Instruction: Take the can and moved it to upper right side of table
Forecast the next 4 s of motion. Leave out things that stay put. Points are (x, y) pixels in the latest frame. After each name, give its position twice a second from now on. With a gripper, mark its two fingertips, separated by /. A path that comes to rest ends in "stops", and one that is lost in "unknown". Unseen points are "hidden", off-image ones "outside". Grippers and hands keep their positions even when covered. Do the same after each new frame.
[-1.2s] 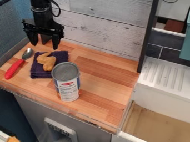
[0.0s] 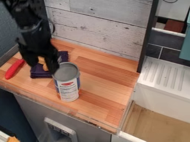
tin can with blue and white label: (67, 82) (67, 82) (67, 82) (80, 74) (93, 65) (105, 60) (108, 58) stops
robot gripper: (33, 66)/(53, 74) (39, 76)/(56, 86) (45, 87)/(60, 99) (59, 77)/(74, 89) (74, 68)/(89, 79) (87, 61)/(101, 72) (87, 60)/(101, 70) (84, 59)/(99, 69) (81, 58)/(96, 68)

